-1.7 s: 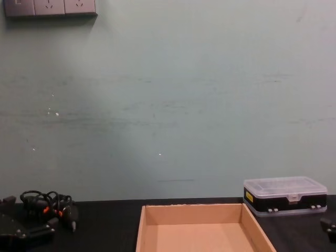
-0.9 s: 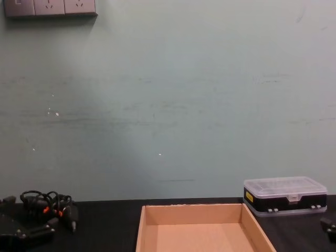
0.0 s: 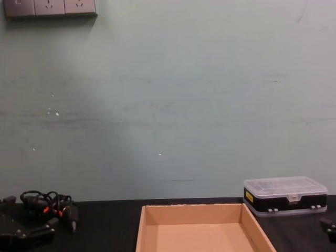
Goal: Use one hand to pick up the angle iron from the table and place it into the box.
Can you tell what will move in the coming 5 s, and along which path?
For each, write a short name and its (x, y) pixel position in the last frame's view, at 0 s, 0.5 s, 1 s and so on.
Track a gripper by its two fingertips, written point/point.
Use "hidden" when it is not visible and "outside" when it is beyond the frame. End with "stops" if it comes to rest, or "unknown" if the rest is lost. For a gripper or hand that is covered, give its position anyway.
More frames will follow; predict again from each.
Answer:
robot's right gripper: (325, 224)/outside outside outside outside outside outside outside outside outside outside outside

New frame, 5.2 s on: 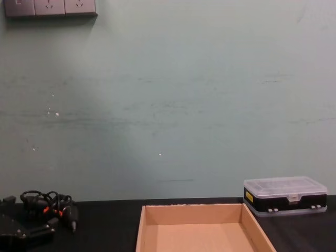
small metal angle bracket: hidden (302, 238) (253, 201) (239, 219) (233, 231) (228, 242) (226, 247) (225, 250) stops
robot's right gripper: outside (307, 249)/(310, 244) (254, 204)/(258, 200) (236, 222)/(240, 218) (228, 237)/(231, 233) (226, 245)/(230, 240) (222, 242)/(235, 227) (230, 219)/(253, 195) (250, 221)/(265, 189) outside/(268, 240) outside

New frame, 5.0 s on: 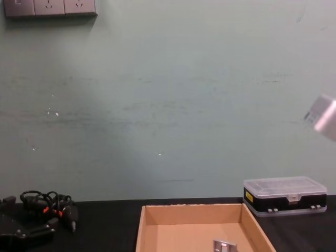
small metal angle bracket: hidden hidden hidden hidden hidden hidden hidden (213, 230) (192, 226) (189, 236) (191, 242)
robot's right gripper: outside outside outside outside outside outside outside (215, 225)/(217, 219) (185, 230)/(188, 225) (184, 240)/(187, 235) (192, 243)/(195, 239)

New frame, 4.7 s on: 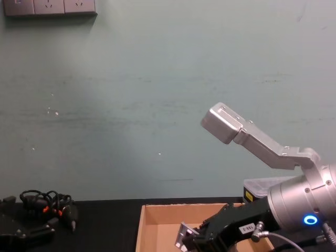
small metal angle bracket: (188, 239) (193, 244) (198, 249) (201, 251) stops
robot's right gripper: (186, 243)/(189, 238) (194, 244)/(197, 238) (187, 244)/(199, 225) (196, 227)/(216, 198) (213, 244)/(223, 205) outside outside outside outside outside outside

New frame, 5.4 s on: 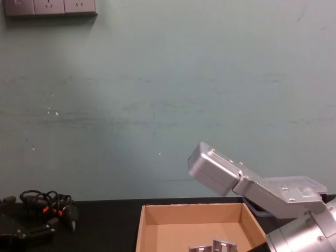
large gray angle bracket: hidden hidden hidden (190, 217) (226, 195) (225, 210) (223, 223) (225, 232) (226, 237) stops
robot's right gripper: outside outside outside (206, 210)/(208, 206) (241, 193)/(243, 191) (234, 209)/(237, 207) (232, 223)/(235, 220) (233, 230)/(237, 225) (230, 223)/(244, 207) (236, 199)/(263, 175) (270, 190)/(299, 158)

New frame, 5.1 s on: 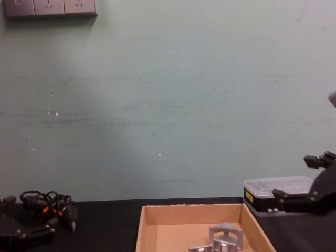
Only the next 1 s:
robot's right gripper: (277, 195)/(306, 162) (287, 205)/(316, 171) (286, 204)/(315, 170)

